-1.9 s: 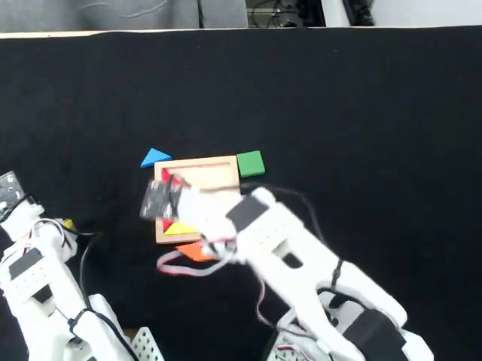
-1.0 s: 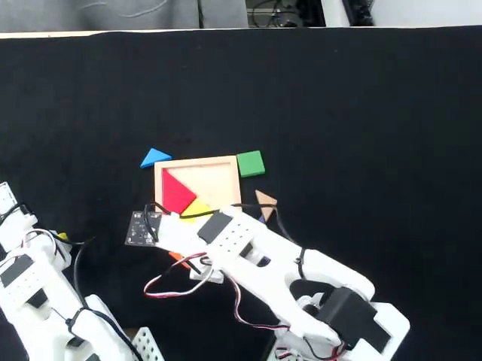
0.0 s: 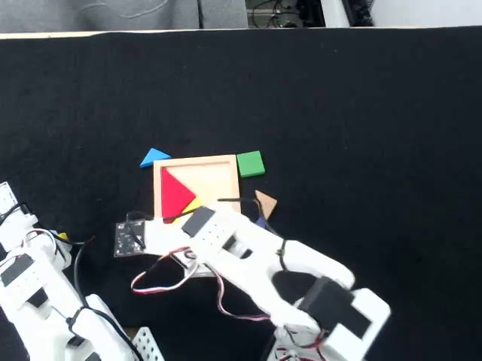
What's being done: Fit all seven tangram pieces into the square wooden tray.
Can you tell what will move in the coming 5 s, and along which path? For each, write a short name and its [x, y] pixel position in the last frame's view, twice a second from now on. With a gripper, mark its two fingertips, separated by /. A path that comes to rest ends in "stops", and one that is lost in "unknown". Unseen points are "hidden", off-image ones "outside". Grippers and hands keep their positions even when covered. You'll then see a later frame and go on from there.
right gripper: [193, 262]/[195, 245] [192, 263]/[194, 248] [191, 265]/[193, 250] [202, 242]/[205, 227] [250, 208]/[259, 198] [309, 189]/[324, 185] [305, 196]/[321, 192] [303, 198]/[319, 193] [299, 198]/[315, 193] [298, 198]/[314, 193] [302, 196]/[318, 191]

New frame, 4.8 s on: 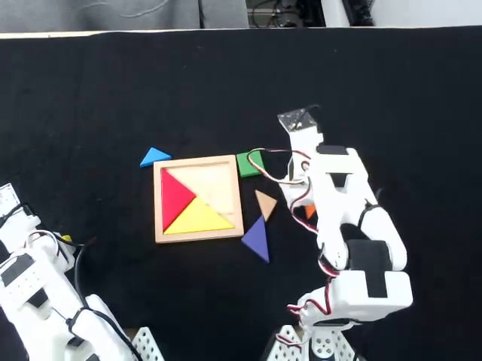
orange parallelogram: [311, 198] [309, 198] [308, 200] [307, 203] [306, 204] [305, 202] [303, 203] hidden hidden hidden hidden
right gripper: [304, 197]/[319, 193] [300, 195]/[316, 190] [299, 198]/[315, 192] [298, 201]/[315, 195] [295, 196]/[316, 189] [294, 202]/[313, 193] [295, 202]/[309, 194] [284, 204]/[298, 196] [287, 200]/[301, 192] [293, 193]/[307, 186] [298, 190]/[312, 183]

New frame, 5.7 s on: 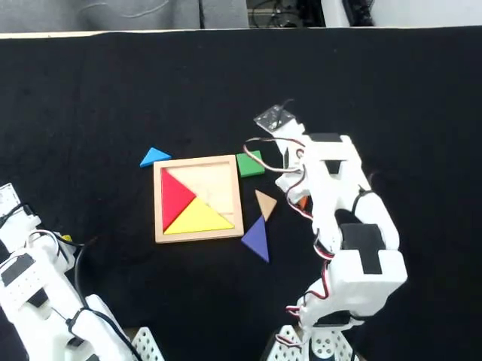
orange parallelogram: [307, 190] [309, 192] [316, 188] [320, 178] [310, 144] hidden hidden hidden [331, 161] [330, 161] [333, 157]
right gripper: [300, 192]/[315, 184] [302, 192]/[317, 185] [310, 187]/[325, 184] [314, 177]/[331, 177] [300, 146]/[316, 145] [299, 131]/[318, 130] [308, 128]/[331, 127] [318, 125]/[344, 127] [320, 150]/[344, 158] [321, 154]/[341, 166] [326, 151]/[341, 161]

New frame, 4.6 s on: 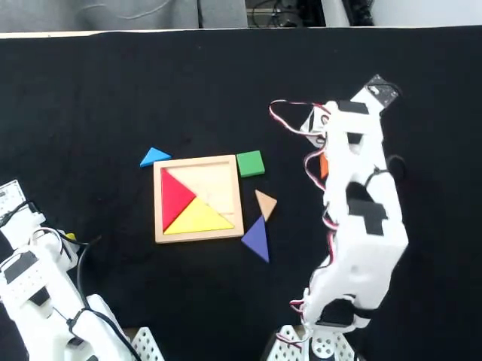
orange parallelogram: [330, 161] [334, 156] [296, 158] [258, 160] [221, 162] [221, 177] [222, 193] [221, 198] [220, 201] stops
right gripper: [321, 153]/[340, 166] [328, 150]/[341, 160] [292, 156]/[306, 161] [257, 162]/[271, 162] [221, 168]/[236, 163] [219, 178]/[234, 174] [216, 188]/[231, 185] [213, 192]/[228, 187] [211, 193]/[226, 187] [211, 194]/[227, 187] [226, 179]/[244, 173]

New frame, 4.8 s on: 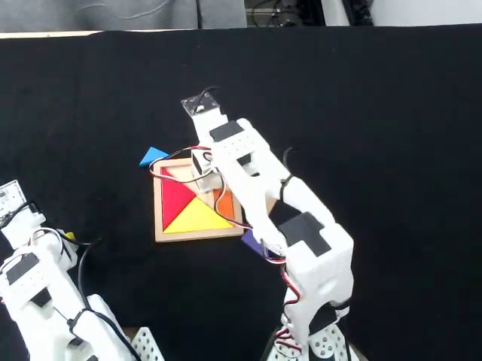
small tan triangle: [266, 204] [266, 204] [266, 204] [266, 204] [262, 203] hidden hidden hidden hidden [209, 195] [205, 188]
right gripper: [212, 193]/[230, 187] [246, 169]/[265, 164] [268, 189]/[287, 184] [258, 203]/[276, 197] [254, 204]/[269, 198] [238, 201]/[243, 192] [224, 197]/[224, 186] [218, 193]/[217, 182] [212, 193]/[213, 182] [206, 199]/[212, 189] [212, 192]/[223, 180]

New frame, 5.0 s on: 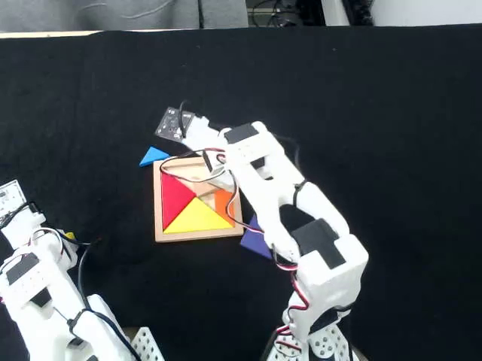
small tan triangle: [205, 188] [205, 191] [205, 194] [206, 196] [206, 196] [204, 196] stops
green square: hidden hidden hidden hidden [250, 163] hidden hidden hidden [192, 182] stops
left gripper: [74, 239]/[68, 244] [74, 239]/[68, 244] [74, 239]/[68, 244] [74, 239]/[68, 244] [74, 239]/[68, 244] [75, 239]/[69, 244] [76, 238]/[70, 243] [77, 238]/[71, 243] [77, 238]/[71, 243] [77, 238]/[71, 243] [95, 196]/[85, 199]
right gripper: [212, 192]/[223, 180] [212, 193]/[223, 181] [212, 194]/[223, 181] [221, 187]/[235, 175] [242, 168]/[264, 159] [231, 170]/[252, 160] [219, 171]/[239, 161] [205, 176]/[224, 164] [184, 188]/[201, 175] [183, 186]/[203, 171] [227, 161]/[251, 150]

